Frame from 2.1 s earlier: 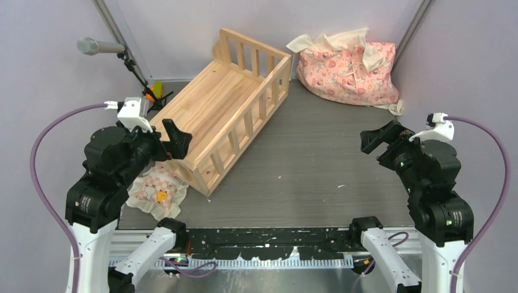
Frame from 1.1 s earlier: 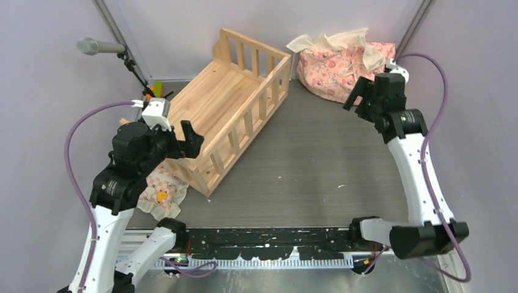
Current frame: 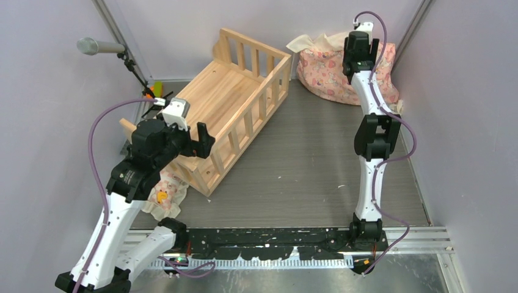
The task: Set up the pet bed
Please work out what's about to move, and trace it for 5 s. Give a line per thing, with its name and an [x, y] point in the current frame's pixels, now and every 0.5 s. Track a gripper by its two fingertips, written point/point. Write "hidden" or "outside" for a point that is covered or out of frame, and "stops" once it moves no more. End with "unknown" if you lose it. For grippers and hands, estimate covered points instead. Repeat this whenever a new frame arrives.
large pink cushion with cream frill: [346, 70] [345, 70] [345, 83] [344, 119] [331, 168] [324, 176] [323, 176] [331, 170] [356, 155] [371, 134] [353, 89]
robot's left gripper: [189, 131]/[215, 138] [190, 129]/[215, 136] [200, 116]/[223, 121] [216, 119]/[237, 124] [213, 121]/[234, 126] [209, 129]/[231, 134] [211, 132]/[232, 138] [213, 134]/[234, 140] [209, 137]/[231, 143] [189, 127]/[213, 134] [174, 131]/[199, 138]
robot's right gripper: [356, 56]/[373, 57] [376, 57]/[376, 57] [388, 70]/[388, 70] [331, 151]/[331, 151] [266, 198]/[278, 194] [332, 145]/[353, 153] [347, 158]/[364, 171] [342, 164]/[355, 175] [356, 155]/[356, 155] [385, 101]/[385, 101] [404, 23]/[404, 23]

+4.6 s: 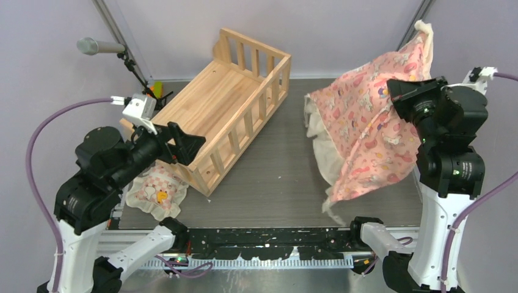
wooden slatted pet bed frame: [215, 113] [215, 113] [215, 113] [215, 113] [215, 113] [215, 113] [215, 113] [215, 113] [221, 112] [240, 109] [265, 109]
large pink cushion with cream frill: [369, 125] [347, 75] [220, 85] [219, 99] [220, 111] [219, 105] [215, 106] [211, 109] [218, 107] [242, 102] [271, 105]
small frilly pink pillow: [158, 190] [158, 190] [158, 190] [158, 190] [158, 190] [158, 190] [158, 190] [158, 190] [160, 191] [167, 191] [169, 188]
robot's left gripper: [182, 129]/[206, 136] [172, 132]/[197, 139] [159, 136]/[186, 142] [137, 143]/[167, 145] [147, 143]/[177, 144] [166, 136]/[196, 139] [174, 130]/[204, 134] [155, 128]/[187, 129] [147, 130]/[181, 132] [149, 131]/[183, 135] [164, 131]/[195, 137]
robot's right gripper: [392, 83]/[392, 83] outside [228, 11]/[228, 12] [221, 31]/[221, 32] [212, 48]/[230, 54] [279, 52]/[303, 56] [270, 109]/[291, 110] [235, 116]/[252, 121] [232, 117]/[240, 121] [288, 100]/[296, 102] [315, 101]/[318, 101]

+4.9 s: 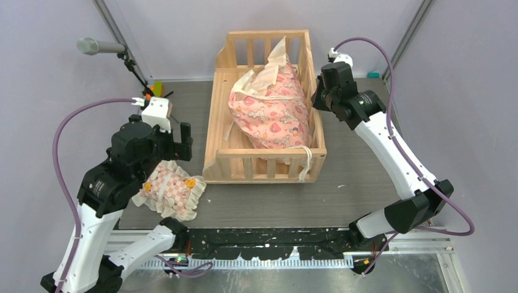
large pink cushion with cream frill: [271, 105] [271, 105] [270, 105] [263, 101] [256, 98] [242, 96] [241, 97] [247, 99] [252, 103] [242, 100] [199, 102]
robot's left gripper: [162, 132]/[194, 138] [195, 101]/[224, 103] [218, 91]/[243, 88] [231, 105]/[252, 102] [233, 82]/[233, 82] [201, 78]/[202, 78] [200, 80]/[200, 79] [221, 86]/[222, 86] [227, 92]/[228, 92] [205, 84]/[206, 84] [149, 70]/[150, 69]
robot's right gripper: [315, 100]/[318, 101] [323, 107]/[339, 109] [326, 113]/[342, 115] [322, 116]/[339, 117] [305, 114]/[321, 113] [271, 114]/[289, 112] [268, 78]/[290, 82] [260, 58]/[279, 69] [263, 69]/[267, 71] [250, 51]/[250, 51] [199, 29]/[199, 29]

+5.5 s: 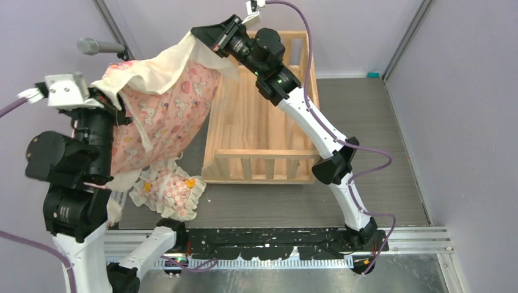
large pink cushion with cream frill: [158, 109] [186, 107] [213, 105] [238, 104] [248, 108] [254, 114] stops
robot's left gripper: [118, 77]/[119, 77] [174, 71]/[175, 71] [227, 86]/[228, 86] [270, 106]/[270, 106] [292, 122]/[292, 122] [300, 134]/[307, 142] [287, 123]/[298, 139] [236, 127]/[254, 141] [236, 182]/[247, 193] [227, 170]/[244, 178] [217, 161]/[233, 165]
robot's right gripper: [194, 29]/[194, 29] [239, 12]/[239, 12] [261, 24]/[261, 24] [288, 31]/[288, 31] [298, 45]/[298, 45] [307, 43]/[311, 44] [318, 41]/[331, 44] [322, 82]/[343, 86] [312, 110]/[331, 114] [306, 115]/[323, 118] [308, 120]/[314, 120]

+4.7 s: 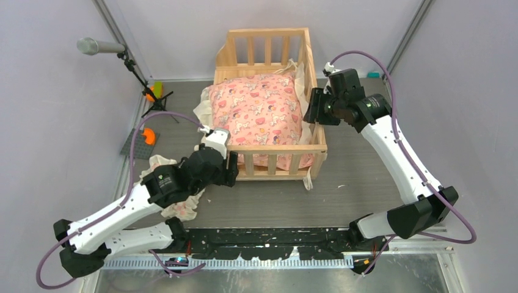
wooden slatted pet bed frame: [265, 106] [262, 101] [259, 103] [257, 104] [257, 104] [257, 104] [258, 105] [258, 105] [271, 121] [290, 119] [298, 113]
large pink cushion with cream frill: [257, 118] [256, 112] [252, 112] [250, 112] [250, 112] [250, 112] [250, 113] [250, 113] [261, 131] [279, 125] [282, 117]
robot's left gripper: [220, 164]/[237, 169] [211, 151]/[227, 154] [202, 147]/[218, 150] [197, 147]/[213, 150] [197, 149]/[212, 152] [200, 146]/[215, 147] [191, 142]/[210, 142] [192, 151]/[211, 151] [196, 157]/[214, 158] [206, 148]/[223, 147] [204, 129]/[222, 128]
robot's right gripper: [305, 120]/[317, 121] [301, 121]/[309, 122] [291, 125]/[299, 126] [284, 127]/[293, 128] [280, 134]/[290, 134] [285, 138]/[288, 138] [306, 85]/[328, 93] [303, 89]/[309, 91] [319, 107]/[325, 109] [335, 115]/[342, 119] [333, 110]/[341, 115]

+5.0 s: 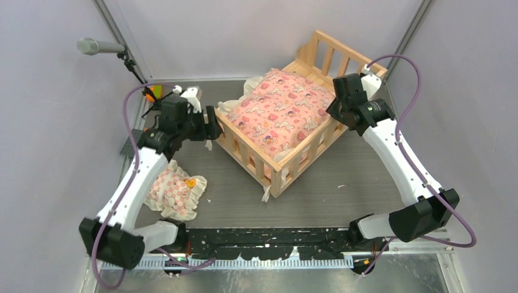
wooden slatted pet bed frame: [299, 113] [291, 116] stops
robot's left gripper: [204, 130]/[222, 130] [202, 161]/[217, 162] [223, 182]/[236, 184] [247, 201]/[258, 208] [254, 200]/[263, 205] [258, 200]/[264, 204] [265, 204]/[266, 204] stops
robot's right gripper: [332, 110]/[341, 115] [340, 120]/[356, 126] [324, 164]/[333, 167] [311, 179]/[318, 181] [302, 182]/[307, 183] [301, 182]/[305, 183] [296, 181]/[300, 183] [290, 197]/[295, 197] [280, 192]/[285, 191] [279, 187]/[284, 187] [285, 187]/[285, 187]

